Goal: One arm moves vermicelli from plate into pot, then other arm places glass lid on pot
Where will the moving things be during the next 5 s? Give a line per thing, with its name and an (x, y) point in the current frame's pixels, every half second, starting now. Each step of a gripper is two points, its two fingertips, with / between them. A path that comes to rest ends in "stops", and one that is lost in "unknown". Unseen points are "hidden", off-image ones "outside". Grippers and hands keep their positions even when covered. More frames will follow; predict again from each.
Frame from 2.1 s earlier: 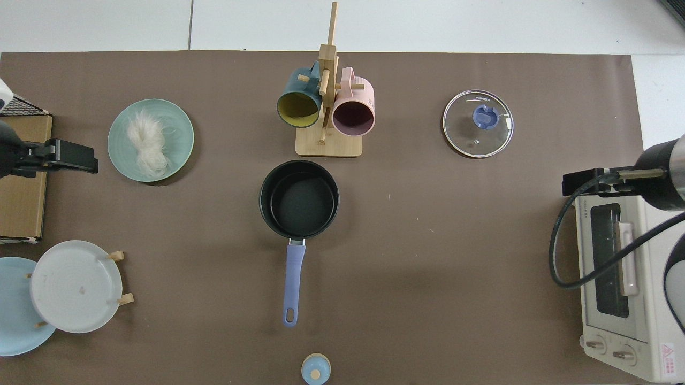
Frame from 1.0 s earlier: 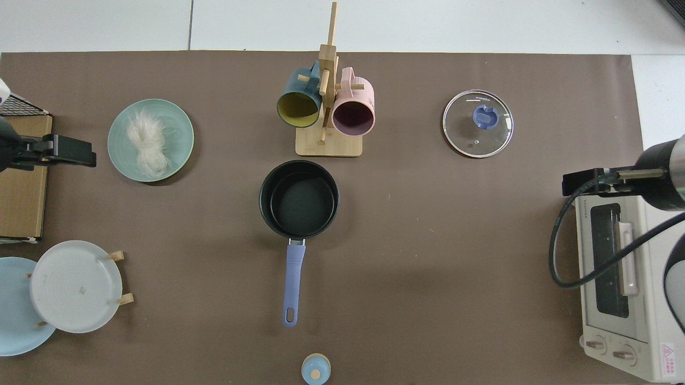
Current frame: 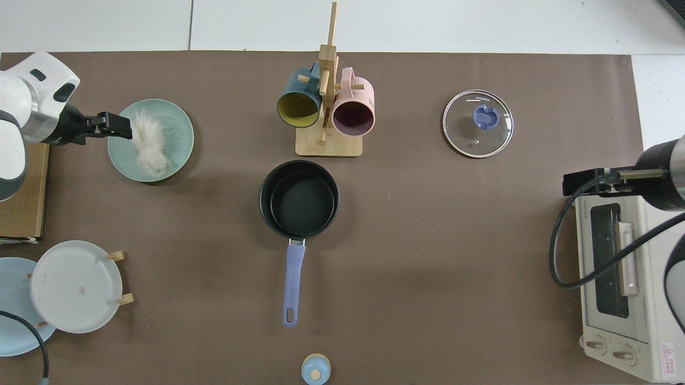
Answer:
white vermicelli bundle: (148, 143) (148, 143) (148, 143) (148, 145) (144, 139) (210, 174) (283, 203) (304, 200) (299, 201) (295, 199) (294, 198)
left gripper: (132, 127)/(132, 137) (151, 119)/(150, 130) (163, 115)/(160, 128) (168, 128)/(164, 140) (162, 122)/(157, 137) (229, 151)/(225, 168) (300, 183)/(296, 195) (318, 180)/(312, 191) (315, 176)/(305, 188) (274, 163)/(268, 174) (182, 176)/(180, 186)
right gripper: (563, 182)/(563, 191) (563, 182)/(563, 191) (563, 182)/(563, 191) (563, 182)/(563, 191) (563, 182)/(563, 191) (563, 182)/(563, 192) (567, 182)/(567, 193) (565, 139)/(565, 149) (501, 105)/(504, 116) (479, 101)/(483, 115) (482, 109)/(485, 123)

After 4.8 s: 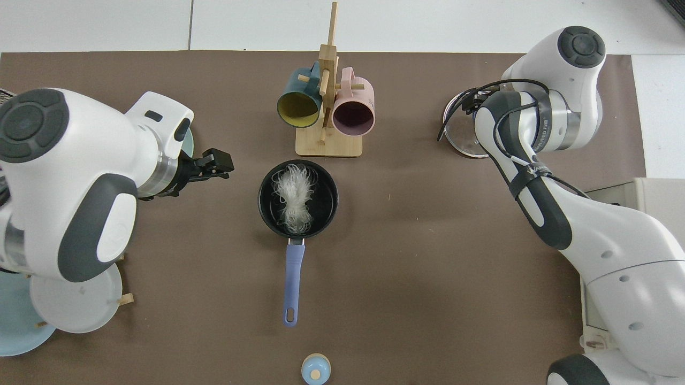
glass lid with blue knob: (477, 124) (477, 124) (476, 123) (445, 160) (390, 191) (305, 200) (300, 199) hidden hidden hidden (295, 198)
left gripper: (232, 164)/(228, 174) (126, 189)/(126, 200) (113, 191)/(113, 201) stops
right gripper: (481, 108)/(485, 123) (483, 110)/(486, 123) (482, 108)/(485, 121) (446, 146)/(449, 160) (389, 177)/(392, 191) (302, 188)/(307, 201) (295, 188)/(299, 201) stops

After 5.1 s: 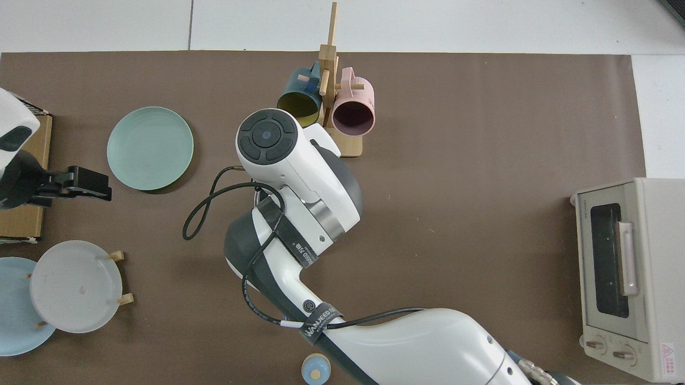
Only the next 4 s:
right gripper: (292, 188)/(296, 201) (293, 187)/(298, 202) (292, 185)/(297, 204) (289, 177)/(294, 195) (320, 135)/(323, 151) (433, 127)/(434, 140) (470, 154)/(471, 165) (515, 172)/(516, 183) (522, 175)/(522, 186)

